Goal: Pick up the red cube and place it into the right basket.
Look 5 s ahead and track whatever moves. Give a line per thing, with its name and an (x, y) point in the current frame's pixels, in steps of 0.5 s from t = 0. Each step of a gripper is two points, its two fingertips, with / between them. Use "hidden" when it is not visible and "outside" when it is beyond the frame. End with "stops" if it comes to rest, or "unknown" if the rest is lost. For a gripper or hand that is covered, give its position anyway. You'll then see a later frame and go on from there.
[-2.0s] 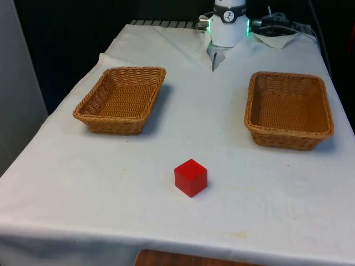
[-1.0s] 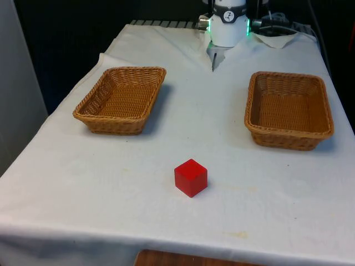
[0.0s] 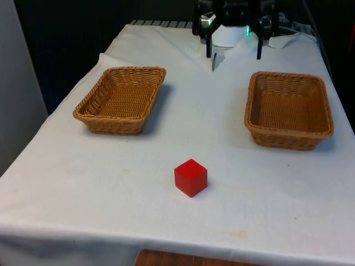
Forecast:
red cube: (191, 178) (191, 178) (191, 178) (191, 178) (191, 178) (191, 178) (191, 178) (190, 178) (187, 177) (185, 176) (182, 172)
gripper: (209, 58)/(258, 59) (210, 83)/(260, 87) (209, 104)/(256, 112) (205, 123)/(250, 135) (201, 141)/(243, 156) (192, 156)/(231, 173) (177, 161)/(214, 180) (169, 164)/(204, 182) (170, 167)/(199, 183) (171, 171)/(193, 184) (170, 167)/(191, 180)

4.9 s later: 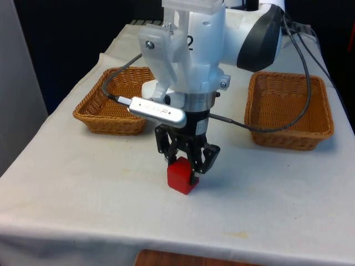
red cube: (183, 175) (177, 157) (170, 139) (159, 123) (148, 107) (138, 92) (134, 86) (131, 79) (122, 74) (110, 72) (108, 73)
gripper: (171, 171)/(192, 184) (165, 151)/(186, 166) (159, 130)/(180, 147) (148, 115)/(169, 132) (137, 99)/(157, 116) (126, 84)/(146, 100) (122, 77)/(142, 93) (119, 71)/(139, 86) (111, 66)/(130, 80) (99, 64)/(117, 78) (98, 66)/(115, 79)

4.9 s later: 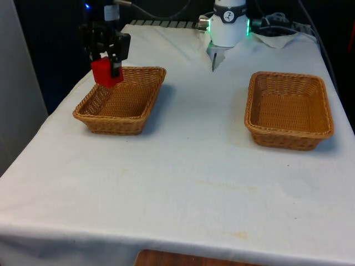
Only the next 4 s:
red cube: (107, 72) (110, 79) (114, 86) (117, 93) (120, 100) (122, 103) stops
gripper: (97, 65)/(114, 78) (101, 72)/(117, 84) (104, 79)/(121, 91) (108, 86)/(124, 98) (109, 92)/(128, 102) (108, 93)/(131, 103) (106, 85)/(134, 94) (110, 73)/(141, 80) (114, 65)/(146, 72)

